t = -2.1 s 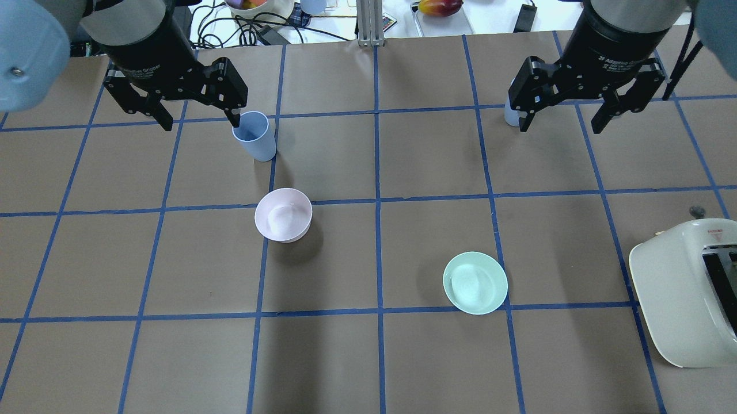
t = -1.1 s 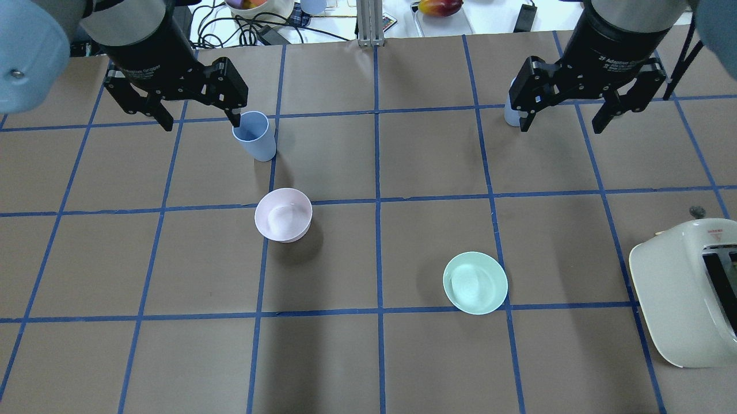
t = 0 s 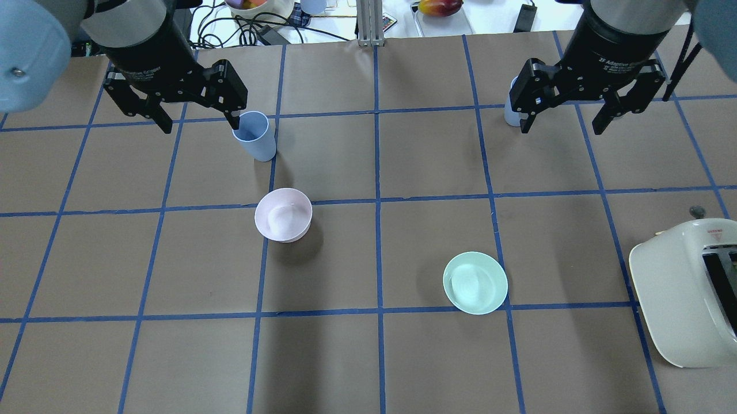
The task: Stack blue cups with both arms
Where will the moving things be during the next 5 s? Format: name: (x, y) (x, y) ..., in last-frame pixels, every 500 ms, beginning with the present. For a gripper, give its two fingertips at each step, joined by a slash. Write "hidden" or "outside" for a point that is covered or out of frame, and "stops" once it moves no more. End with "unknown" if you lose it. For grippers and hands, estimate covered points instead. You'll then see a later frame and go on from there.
blue cup: (256, 136) (256, 136) (256, 136) (256, 136) (256, 136) (256, 137) (273, 133) (325, 154) (364, 177) (371, 183) (375, 187)
robot's left gripper: (173, 129)/(235, 124) (176, 129)/(236, 125) (207, 112)/(259, 107) (237, 88)/(280, 85) (250, 114)/(288, 112) (264, 131)/(280, 130) (277, 126)/(279, 125) (346, 141)/(349, 141) (386, 176)/(388, 176) (390, 182)/(392, 181) (384, 174)/(401, 171)
robot's right gripper: (525, 129)/(591, 131) (525, 129)/(591, 131) (525, 127)/(589, 129) (531, 129)/(592, 132) (569, 97)/(622, 98) (559, 56)/(607, 57) (541, 57)/(583, 57) (535, 75)/(574, 74) (530, 87)/(568, 87) (531, 95)/(559, 95) (542, 99)/(544, 99)

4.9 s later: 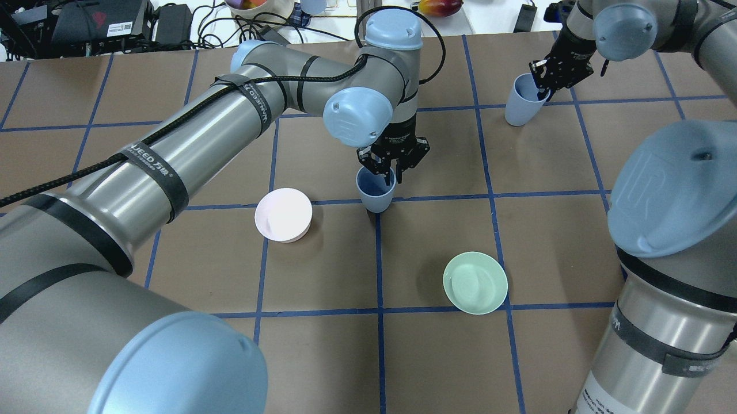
blue cup: (526, 100) (527, 100) (526, 96) (516, 89) (476, 90) (410, 105) (387, 124) (365, 142) (371, 149) (369, 143) (375, 151)
robot's left gripper: (389, 179)/(396, 178) (347, 139)/(389, 131) (243, 96)/(302, 84) (182, 111)/(243, 101) (171, 137)/(232, 128) (158, 136)/(221, 129) (165, 119)/(226, 111) (175, 117)/(233, 109) stops
robot's right gripper: (537, 98)/(549, 98) (542, 99)/(544, 99) (544, 97)/(546, 97) (534, 88)/(536, 88) (495, 88)/(497, 88) (430, 103)/(433, 103) (392, 122)/(394, 122) (387, 140)/(389, 140) (394, 148)/(396, 148) (390, 143)/(392, 143) (396, 149)/(398, 149)

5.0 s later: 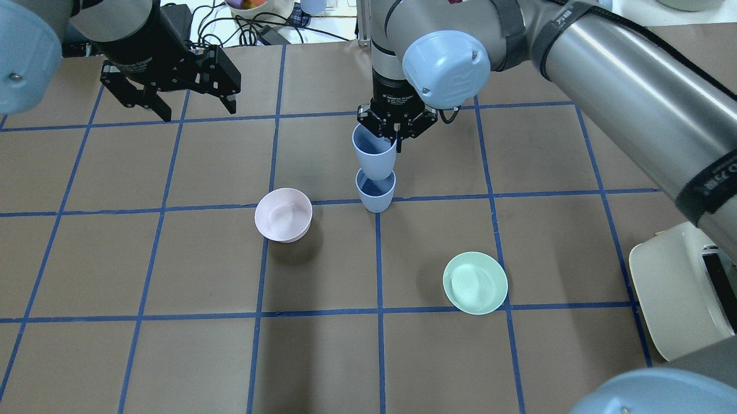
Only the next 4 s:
blue cup: (375, 151) (375, 155) (375, 162) (375, 167) (375, 171) stops
robot's right gripper: (396, 149)/(398, 149) (395, 153)/(397, 154) (396, 161)/(398, 161) (388, 157)/(404, 157) (388, 130)/(436, 133) (456, 100)/(511, 103) (496, 102)/(558, 105) (505, 110)/(567, 109) (516, 115)/(578, 115)

